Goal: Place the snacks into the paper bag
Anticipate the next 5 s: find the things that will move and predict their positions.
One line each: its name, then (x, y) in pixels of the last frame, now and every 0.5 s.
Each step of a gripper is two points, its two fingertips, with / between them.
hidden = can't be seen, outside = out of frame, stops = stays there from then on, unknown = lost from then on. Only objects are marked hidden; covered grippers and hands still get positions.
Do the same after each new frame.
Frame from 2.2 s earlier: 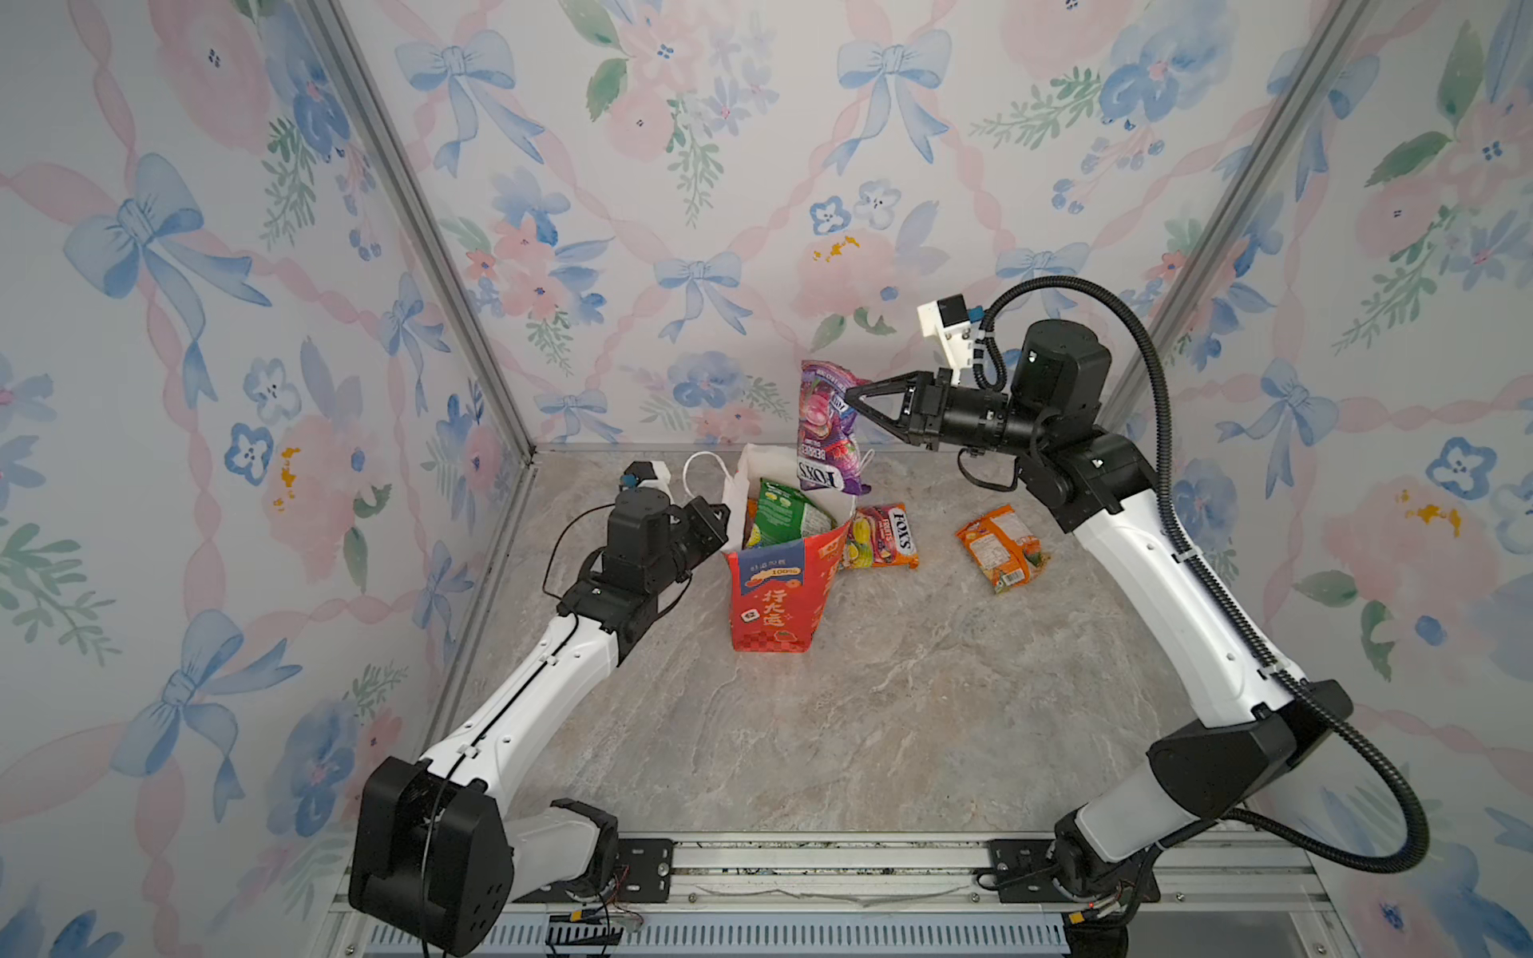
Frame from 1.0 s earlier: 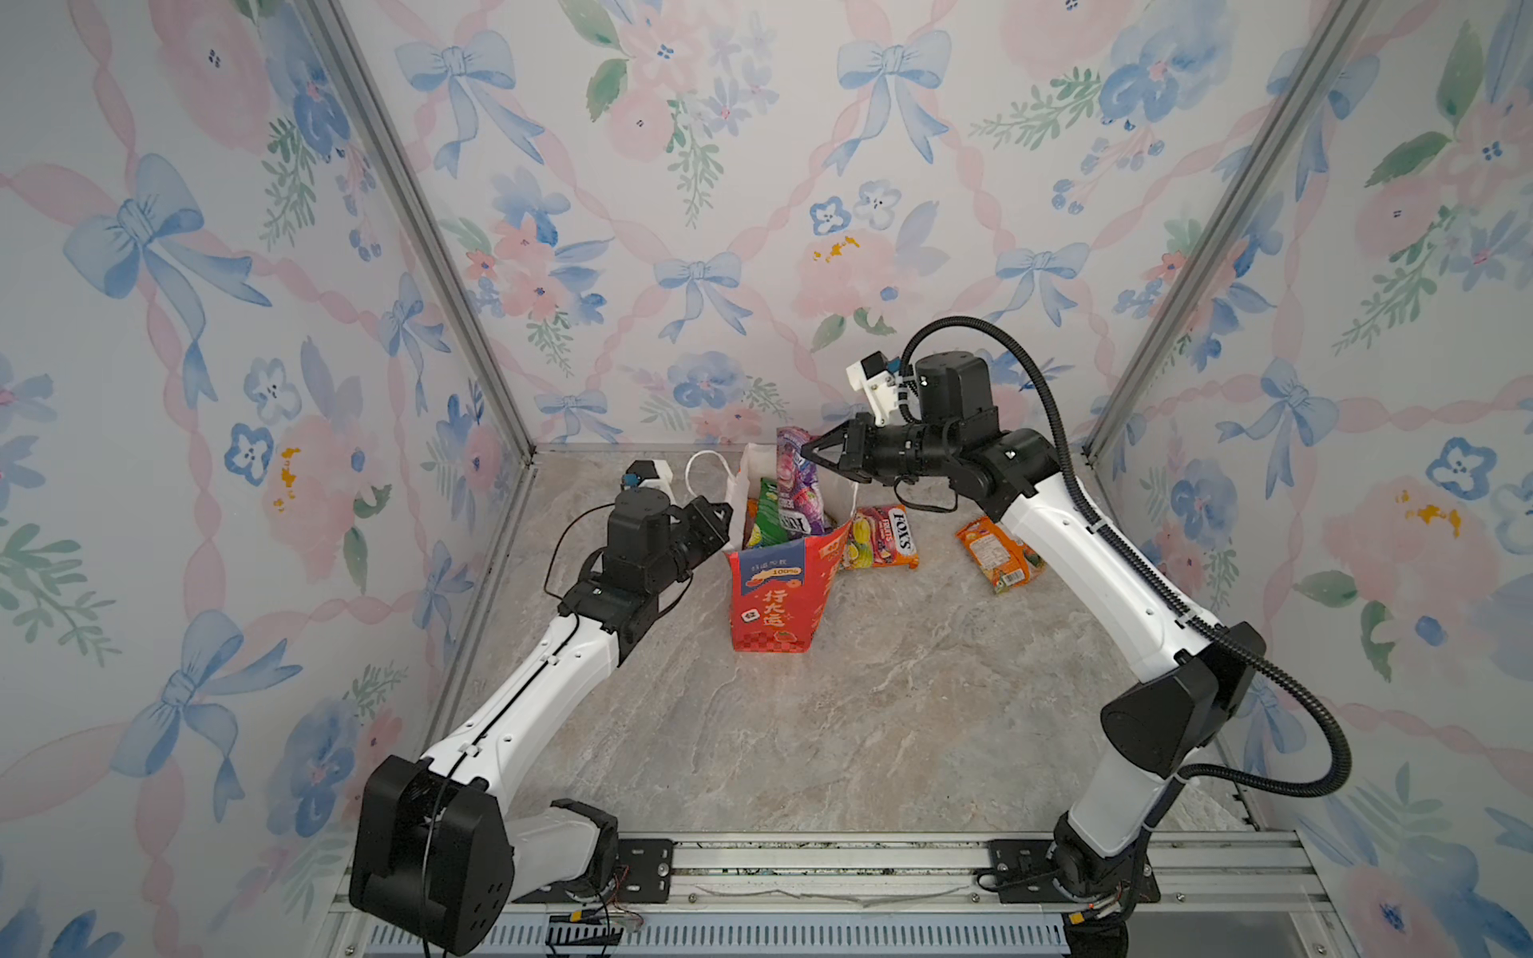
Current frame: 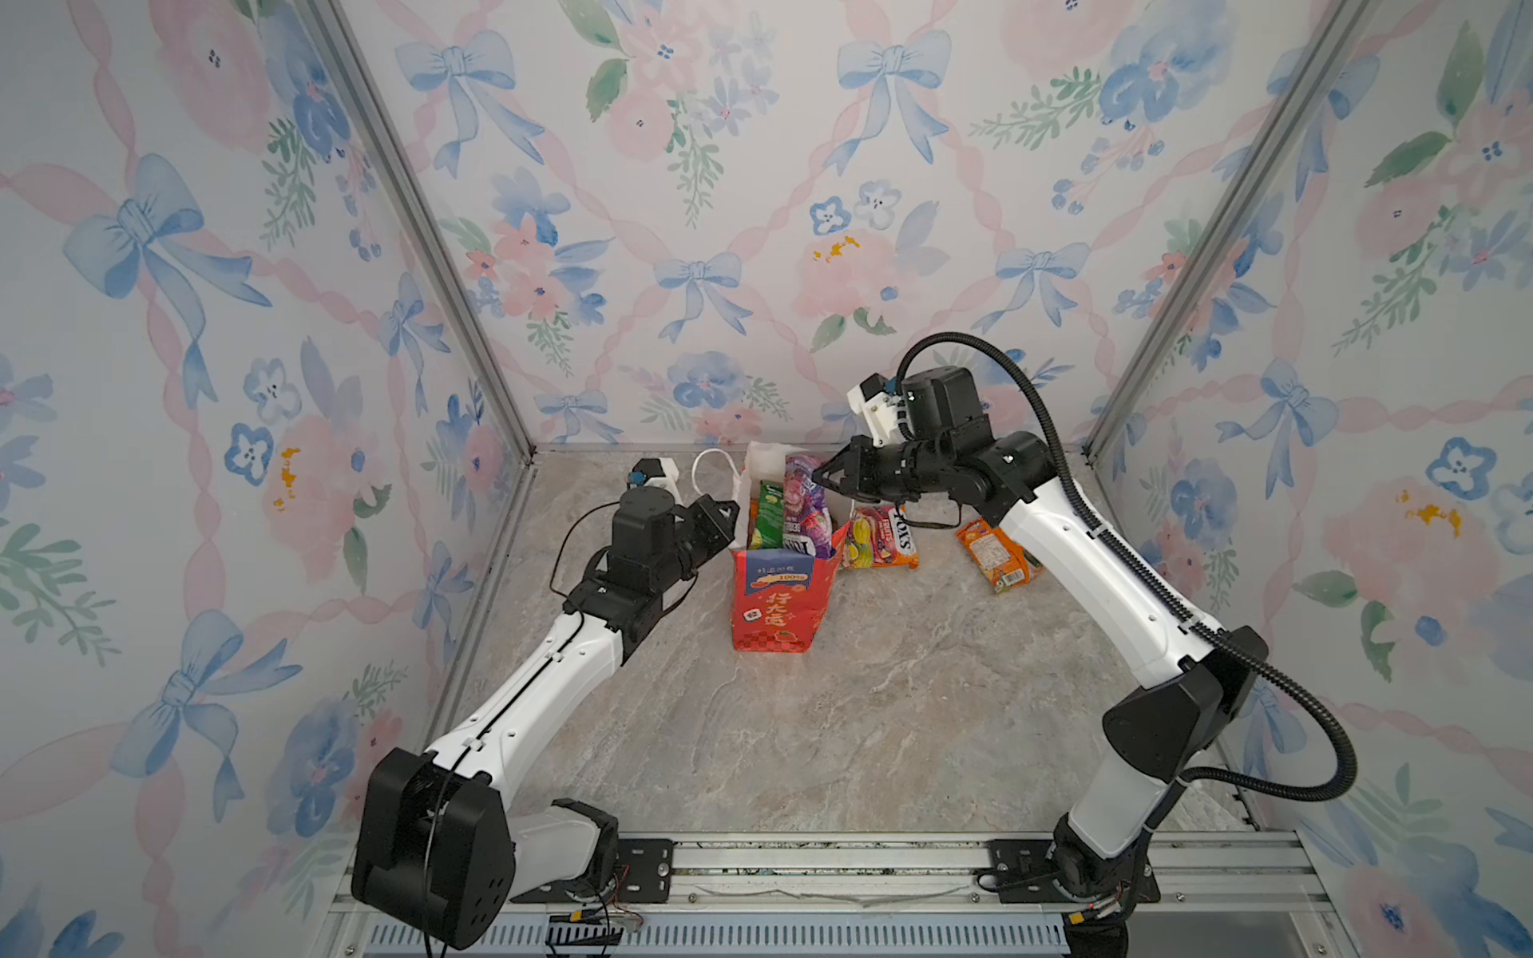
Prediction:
purple snack packet: (807, 508) (805, 501) (810, 505) (806, 505) (795, 502) (772, 493) (760, 493) (758, 496) (756, 501) (765, 513) (769, 520)
robot's right gripper: (814, 477)/(816, 477) (801, 464)/(803, 465) (796, 471)/(798, 472) (791, 469)/(793, 469) (782, 455)/(784, 455) (774, 462)/(788, 466) (772, 468)/(791, 472) (732, 487)/(748, 489) (732, 491)/(746, 492) (746, 535)/(760, 537) (755, 513)/(769, 514)

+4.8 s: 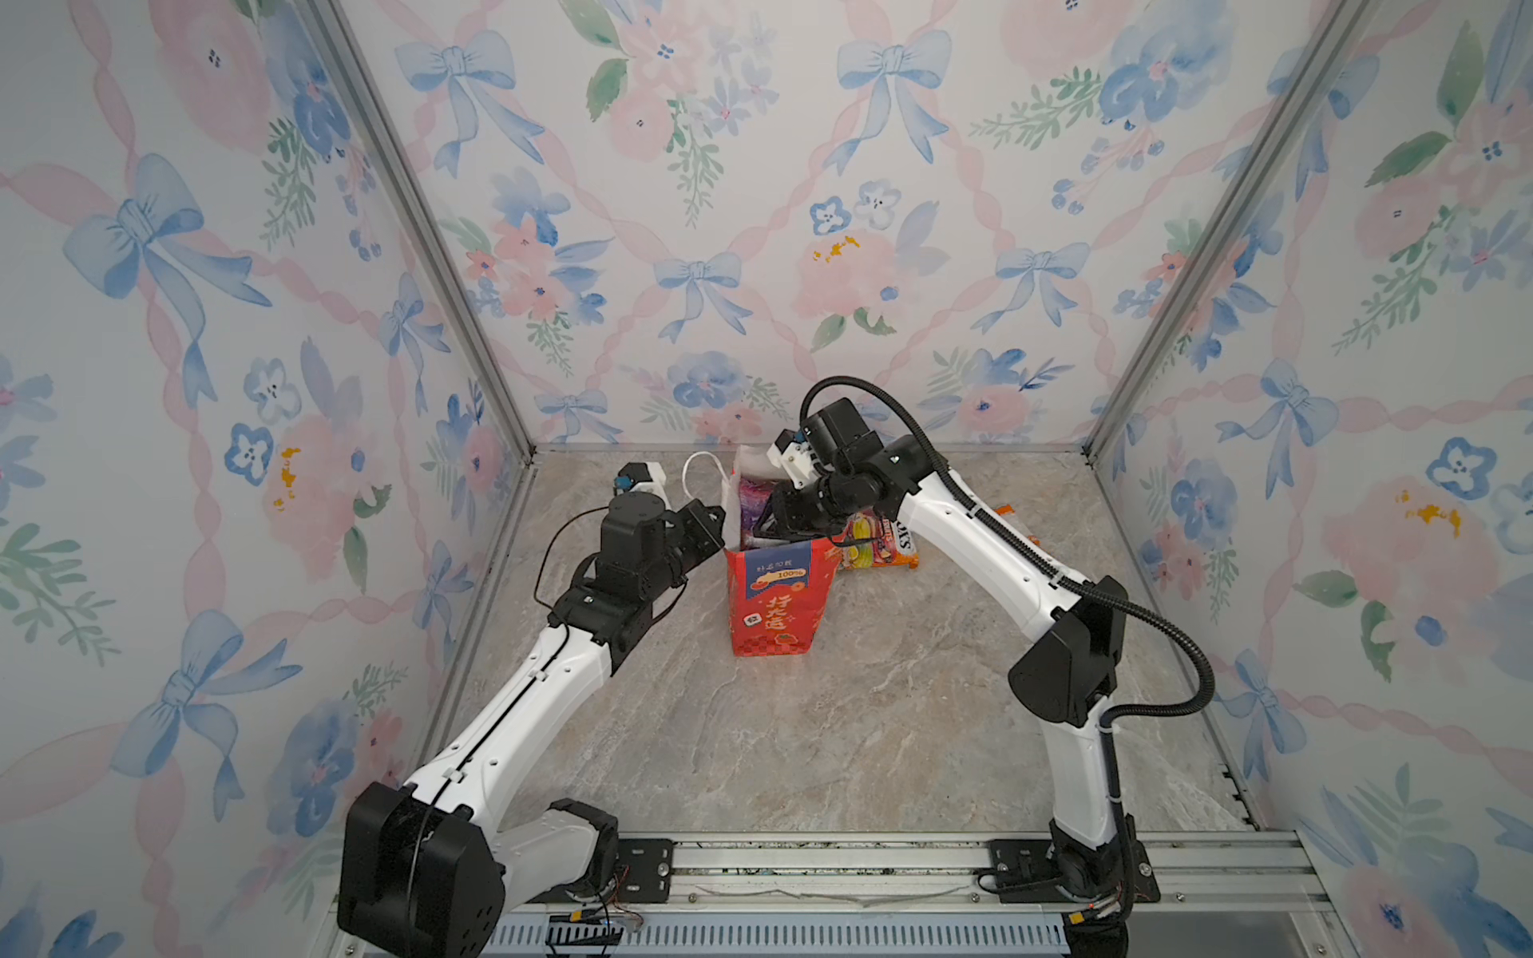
robot's right gripper: (756, 530)/(770, 532) (759, 486)/(774, 487) (755, 505)/(770, 506) (770, 476)/(788, 477) (941, 463)/(962, 479) (1025, 508)/(1050, 543) (1045, 536)/(1071, 576) (1038, 545)/(1063, 583) (1014, 530)/(1040, 565) (1005, 536)/(1024, 558) (1010, 549)/(1011, 550)

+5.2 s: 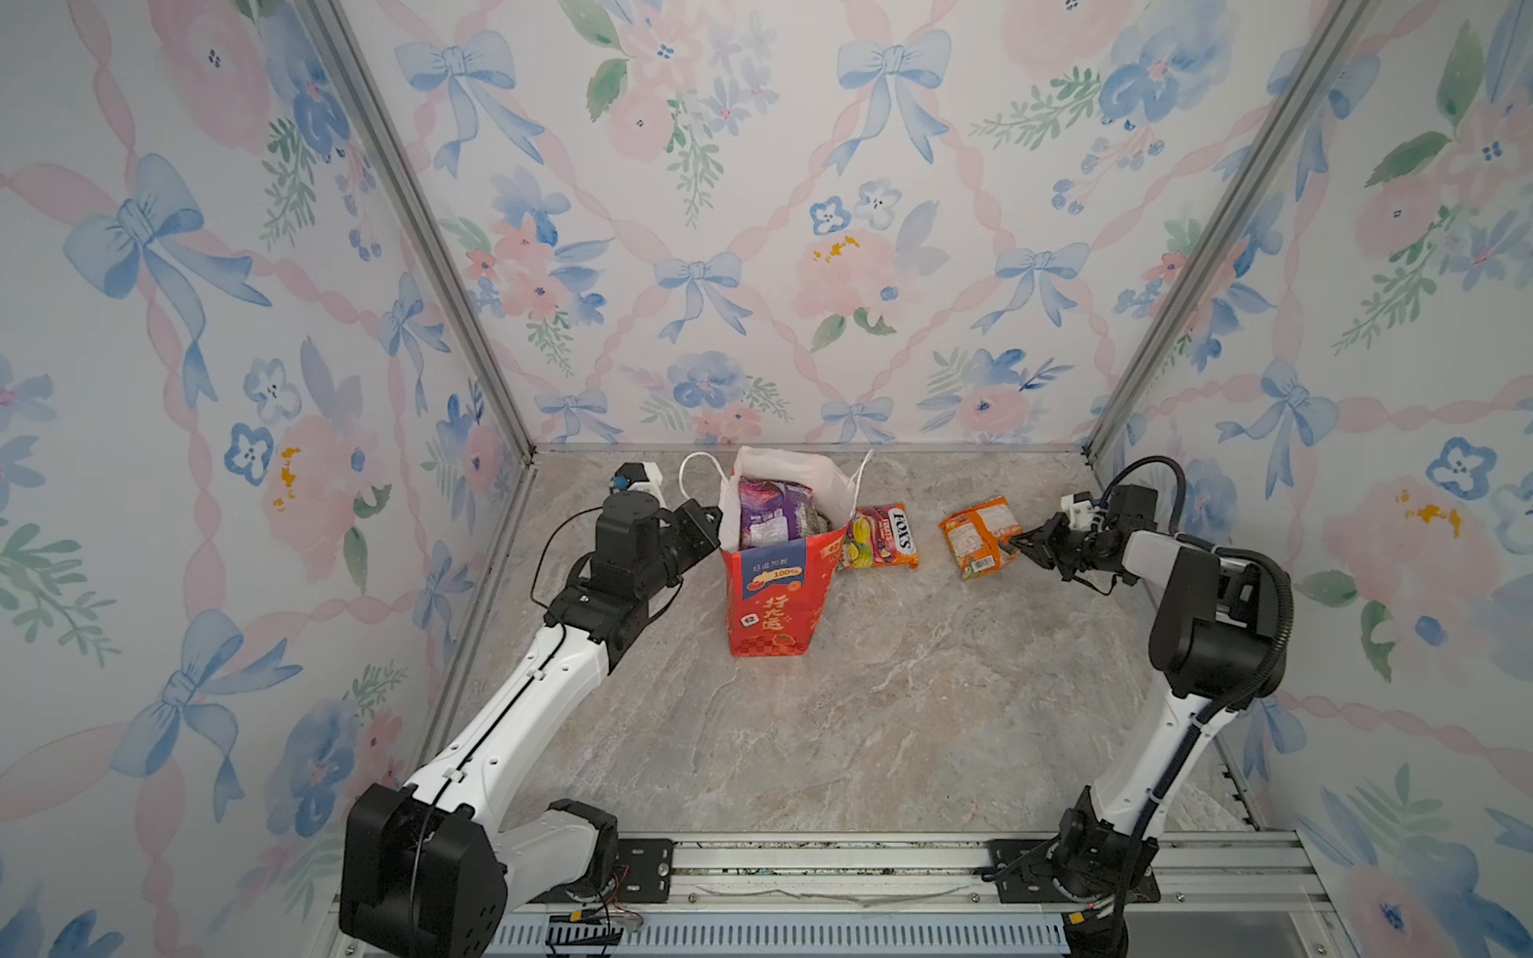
orange snack packet: (982, 536) (1013, 465) (938, 393) (852, 404) (810, 441) (803, 458) (800, 463) (802, 464) (801, 467) (801, 477) (802, 489)
robot's right gripper: (1010, 540)/(1011, 541) (1028, 452)/(1029, 453) (976, 358)/(977, 358) (862, 390)/(863, 390) (818, 433)/(819, 433) (807, 447)/(809, 447) (806, 448)/(808, 448) (805, 454)/(806, 453) (804, 447)/(806, 447) (803, 466)/(804, 466) (793, 490)/(794, 490)

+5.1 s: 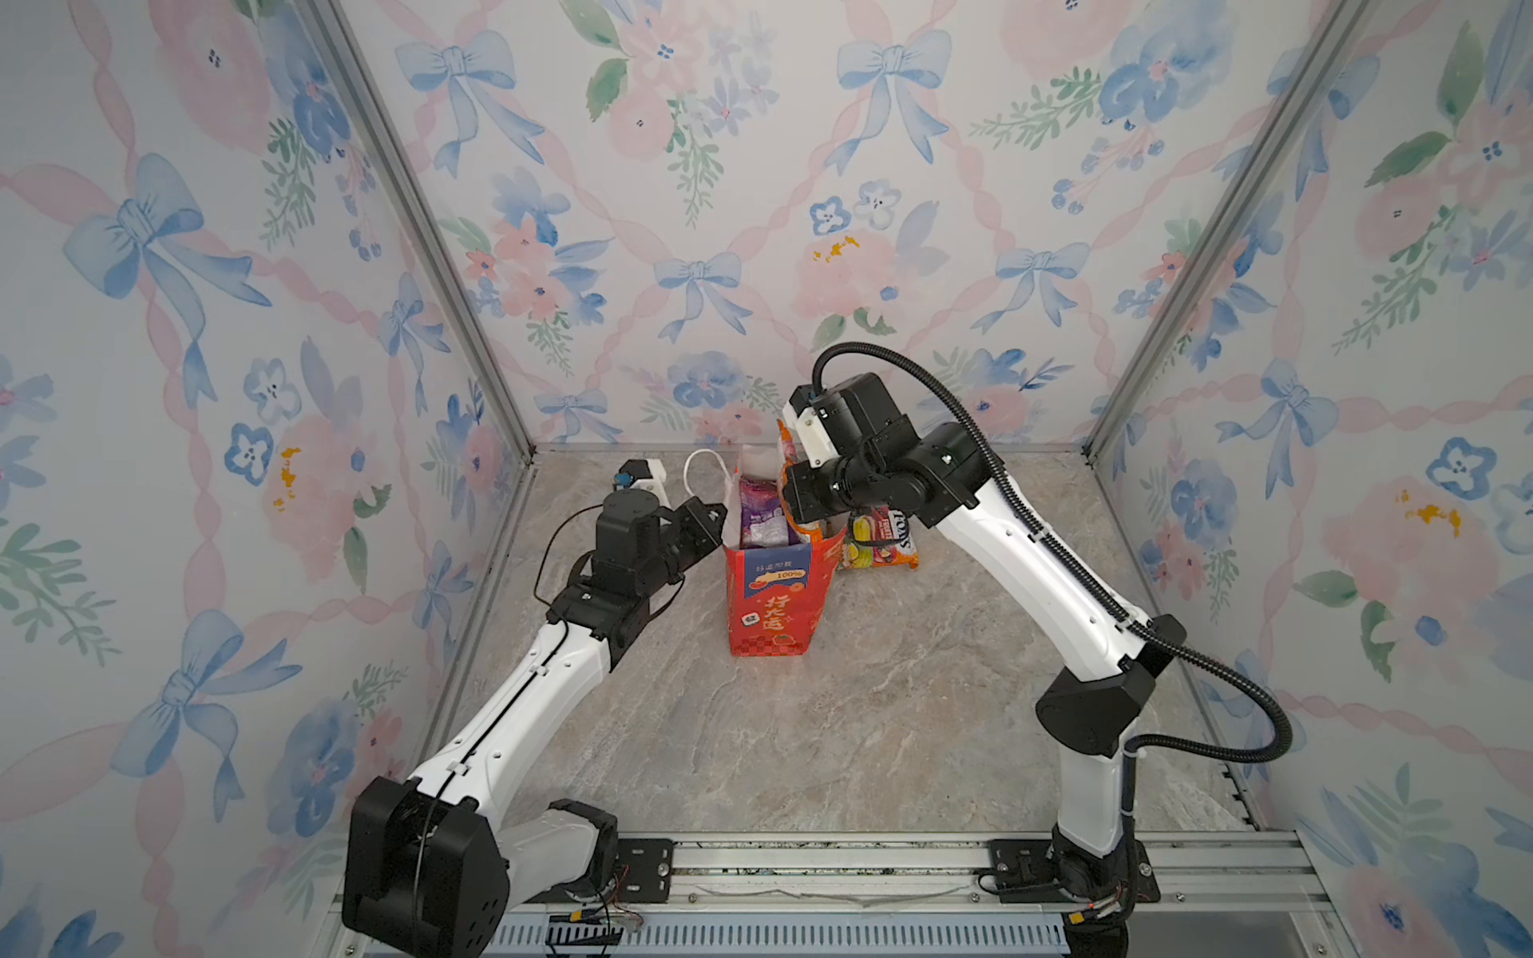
robot's left gripper: (724, 509)/(724, 509) (724, 508)/(724, 508) (723, 508)/(723, 508) (723, 508)/(723, 508) (723, 508)/(723, 508) (722, 508)/(722, 508) (722, 508)/(722, 508) (722, 508)/(722, 508) (710, 513)/(710, 513) (691, 520)/(691, 520) (691, 520)/(691, 520)
robot's right gripper: (784, 494)/(789, 493) (764, 514)/(788, 508) (796, 487)/(811, 485) (894, 469)/(909, 470) (959, 502)/(986, 518) (930, 518)/(955, 544) (916, 528)/(938, 558) (903, 534)/(922, 567) (886, 538)/(903, 571) (886, 526)/(900, 560) (889, 542)/(895, 554)

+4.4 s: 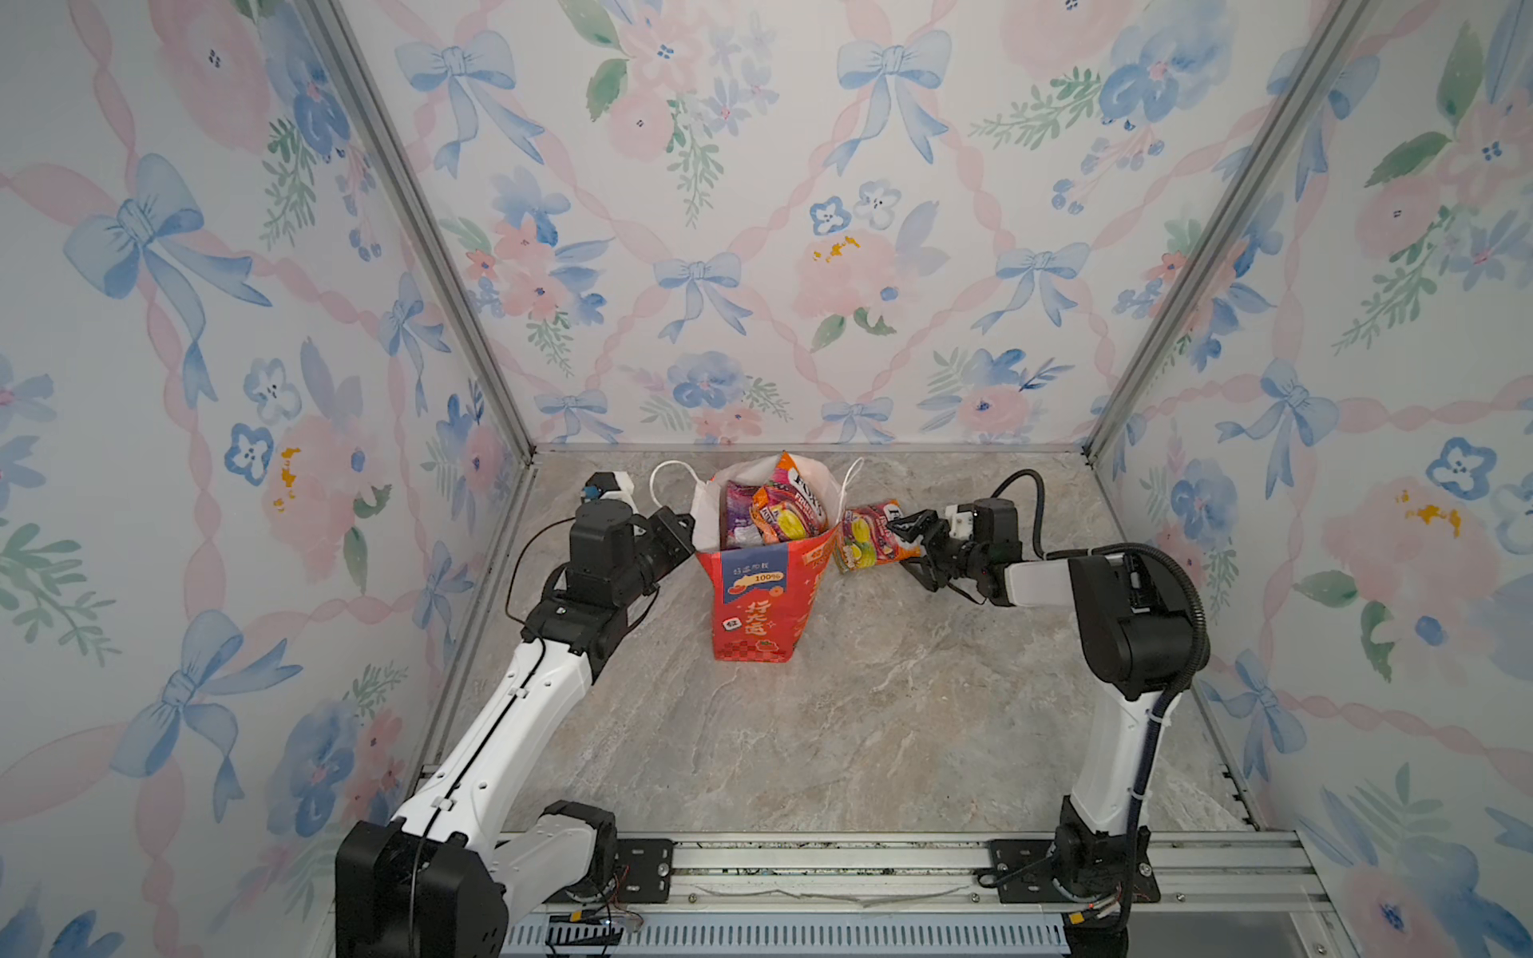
pink and yellow Fox's candy packet: (877, 534) (873, 532) (872, 532) (874, 527) (881, 515) (908, 445) (880, 418) (810, 441) (774, 478) (757, 494) (753, 508)
robot's right gripper: (887, 526)/(900, 561) (888, 538)/(895, 554) (892, 546)/(893, 547) (895, 534)/(896, 535) (909, 501)/(909, 501) (930, 436)/(930, 437) (911, 383)/(911, 384) (818, 418)/(819, 418) (769, 457)/(770, 458) (752, 467)/(753, 467) (755, 487)/(756, 487)

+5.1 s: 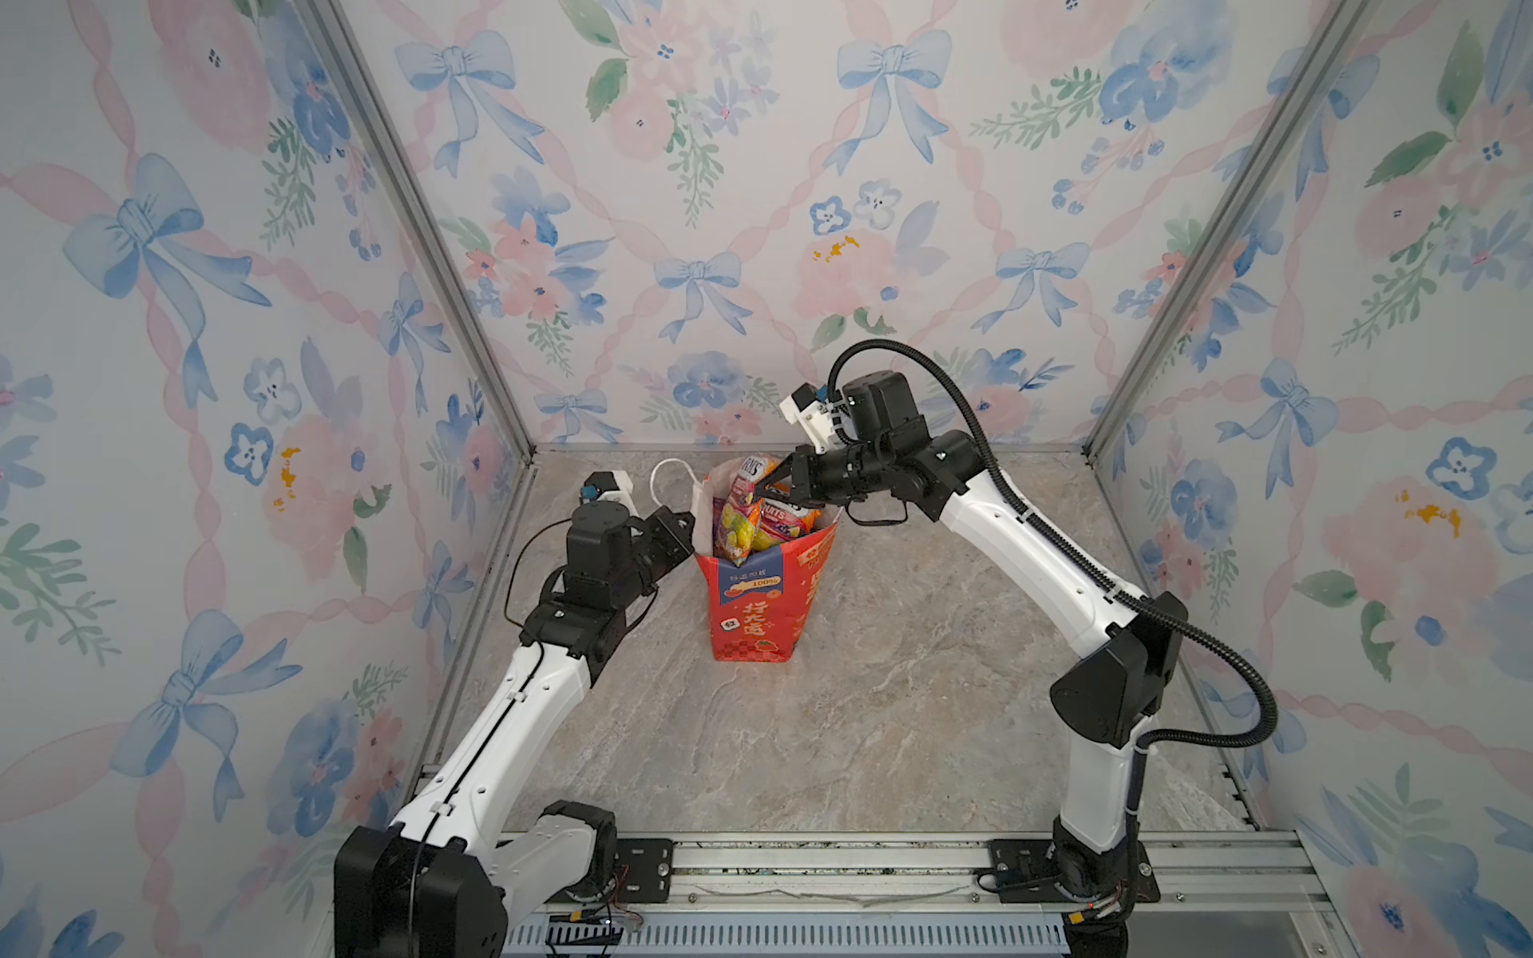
robot's right gripper: (756, 490)/(757, 491) (763, 496)/(776, 498) (770, 467)/(786, 467) (743, 493)/(758, 494) (752, 514)/(768, 514) (748, 511)/(765, 511) (749, 494)/(766, 494) (756, 507)/(773, 507) (753, 511)/(772, 509) (815, 457)/(836, 454) (888, 508)/(911, 512)

